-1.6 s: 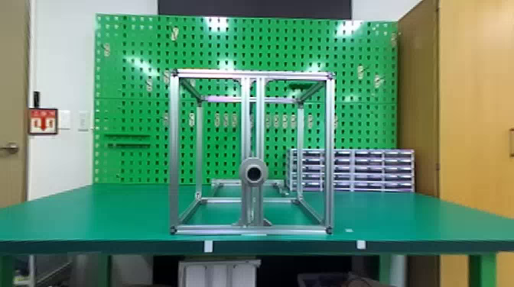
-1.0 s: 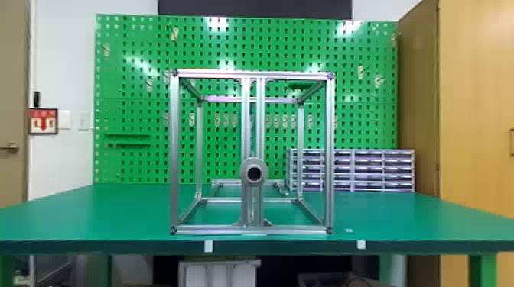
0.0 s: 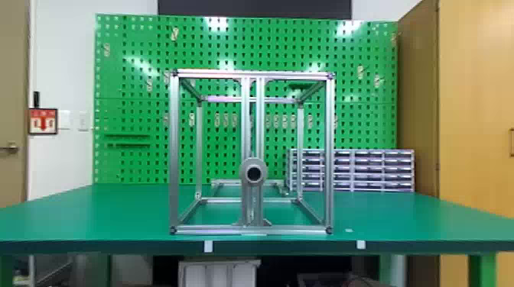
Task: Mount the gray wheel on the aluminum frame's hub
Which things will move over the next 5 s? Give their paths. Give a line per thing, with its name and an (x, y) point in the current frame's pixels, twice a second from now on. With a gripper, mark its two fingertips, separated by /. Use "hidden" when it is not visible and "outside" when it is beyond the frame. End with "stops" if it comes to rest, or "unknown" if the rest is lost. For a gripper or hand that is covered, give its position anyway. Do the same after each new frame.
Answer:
gray five-spoke wheel: hidden hidden (250, 251) (238, 213) (239, 198) (241, 183) (244, 177) (248, 178) (252, 179) (251, 181) (247, 184)
robot's left gripper: outside outside outside outside outside outside outside outside (146, 262)/(184, 266) (154, 220)/(191, 220) (158, 210)/(190, 206)
robot's right gripper: outside outside (320, 252)/(326, 253) (312, 219)/(318, 220) (320, 192)/(326, 193) (310, 188)/(316, 189) (312, 188)/(318, 190) (316, 190)/(322, 191) (318, 192)/(324, 193) (318, 194)/(324, 195) (314, 195)/(320, 196)

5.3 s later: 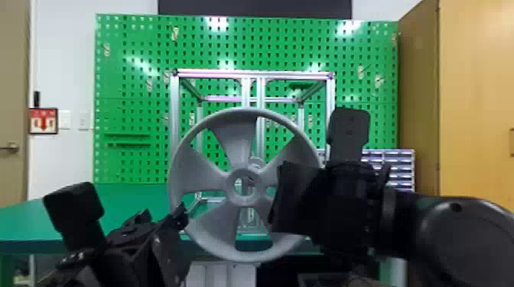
gray five-spoke wheel: (245, 185) (244, 187) (244, 188) (245, 184) (247, 179) (247, 180) (249, 177) (248, 175) stops
robot's left gripper: (159, 208)/(189, 203) (173, 208)/(195, 203) (180, 201)/(196, 198) (180, 194)/(195, 191) (185, 181)/(201, 178) (178, 179)/(194, 176) (176, 182)/(192, 179) (179, 181)/(195, 179) (183, 178)/(198, 176) stops

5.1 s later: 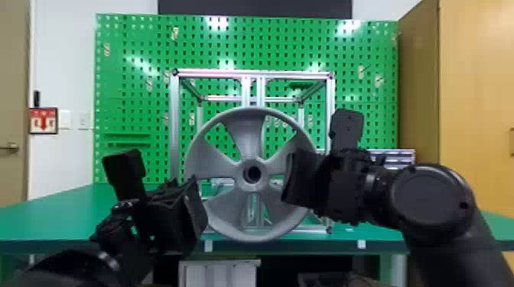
robot's right gripper: (311, 187)/(316, 188) (314, 184)/(319, 185) (313, 185)/(319, 186) (312, 184)/(317, 185) (312, 186)/(317, 187) (313, 183)/(318, 184) (315, 184)/(320, 185) (317, 186)/(322, 186) (319, 186)/(324, 186) (317, 187)/(326, 188) (308, 187)/(330, 191)

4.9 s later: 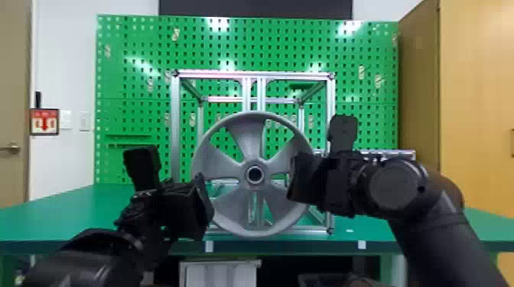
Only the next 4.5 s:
robot's left gripper: (176, 178)/(201, 175) (180, 179)/(212, 176) (177, 178)/(215, 175) (173, 179)/(211, 176) (157, 185)/(198, 183) (138, 218)/(183, 218) (115, 259)/(162, 262) outside outside outside
robot's right gripper: (310, 187)/(329, 190) (302, 187)/(333, 193) (295, 186)/(335, 194) (291, 182)/(332, 191) (286, 190)/(329, 201) (307, 227)/(354, 238) outside outside outside outside

